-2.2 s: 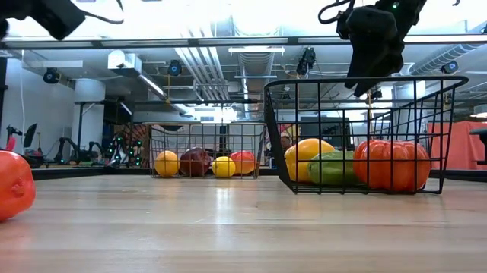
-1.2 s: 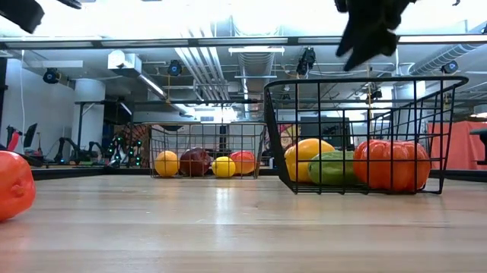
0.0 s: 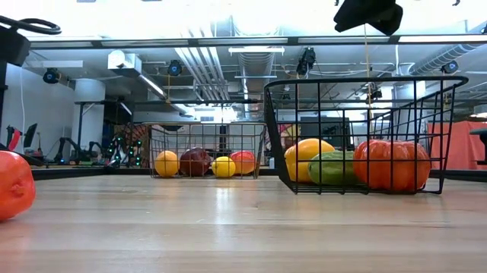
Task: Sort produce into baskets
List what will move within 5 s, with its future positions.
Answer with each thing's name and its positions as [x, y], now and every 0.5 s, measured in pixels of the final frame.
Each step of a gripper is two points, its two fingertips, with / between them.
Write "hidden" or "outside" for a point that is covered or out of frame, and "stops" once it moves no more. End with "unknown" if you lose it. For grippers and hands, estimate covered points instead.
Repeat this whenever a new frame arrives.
robot's right gripper: [335, 31]/[335, 36] [334, 30]/[335, 35] [330, 25]/[331, 30] [329, 25]/[330, 29] [329, 24]/[330, 29] [329, 24]/[330, 29] [308, 24]/[309, 29] [248, 13]/[250, 17] [244, 9]/[247, 15] [249, 10]/[251, 15] [249, 10]/[251, 16]

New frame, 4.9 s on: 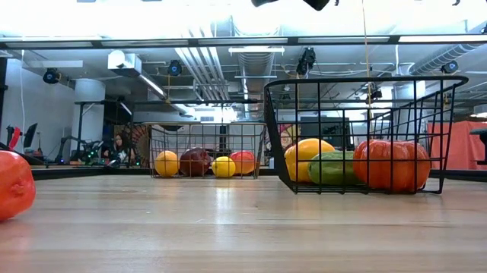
robot's left gripper: outside outside [35, 68]/outside outside outside outside outside outside outside outside outside
robot's right gripper: [249, 10]/[252, 16] [250, 10]/[252, 16] [256, 17]/[258, 22] [253, 23]/[254, 25] [278, 53]/[279, 52] [290, 28]/[290, 30] outside outside outside outside outside

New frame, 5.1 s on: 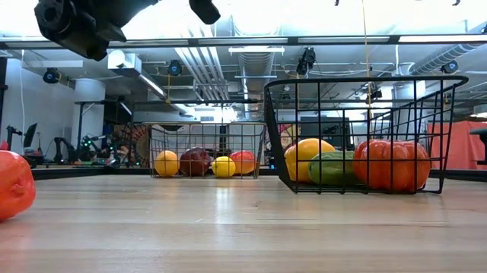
red apple: hidden hidden hidden hidden hidden [242, 105] [241, 113] [239, 123] [237, 160] stops
yellow lemon: [223, 167] [223, 167] [223, 167] [223, 167] [223, 167] [223, 167] [223, 167] [223, 167] [208, 166] stops
robot's left gripper: outside outside outside outside outside outside [193, 5]/outside [193, 6]/outside [193, 9]/outside [176, 58]/[173, 28] [107, 91]/[65, 71]
robot's right gripper: outside outside outside outside [234, 37]/[246, 44] [232, 101]/[246, 106] [231, 119]/[245, 124] [230, 123]/[245, 128] [227, 116]/[241, 123] [233, 66]/[244, 76] [264, 17]/[270, 30]

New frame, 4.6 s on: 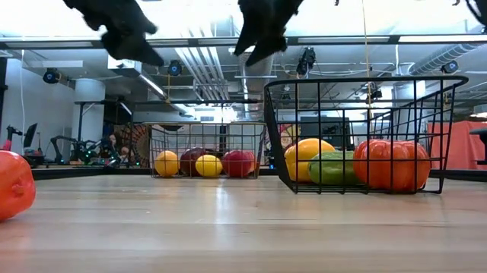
long orange-red pepper: [8, 185] [8, 185] [8, 185] [46, 163] [141, 108] [236, 53] [299, 43] [311, 101] [324, 159] stops
robot's left gripper: [163, 64]/[155, 34] [91, 97]/[40, 79] outside outside [88, 93]/[79, 93] [261, 17]/[262, 15] [308, 28]/[311, 27] [312, 51]/[320, 48] [292, 23]/[297, 16] outside [170, 11]/[166, 1]
robot's right gripper: [237, 59]/[247, 68] [270, 7]/[275, 23] outside/[281, 13] outside/[282, 6] outside outside outside outside outside outside [308, 1]/[299, 17]

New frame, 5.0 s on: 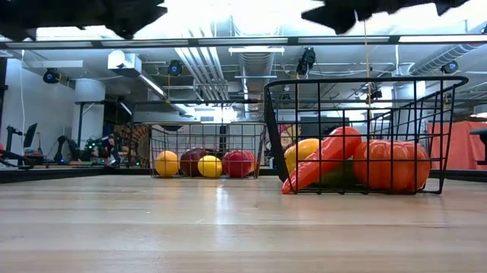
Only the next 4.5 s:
robot's left gripper: [170, 11]/[166, 1] [137, 36]/[131, 25] [134, 55]/[131, 47] [132, 89]/[136, 82] stops
robot's right gripper: [308, 1]/[299, 17] [358, 15]/[344, 31] [402, 16]/[382, 33] [412, 37]/[384, 46] [411, 59]/[382, 73] stops

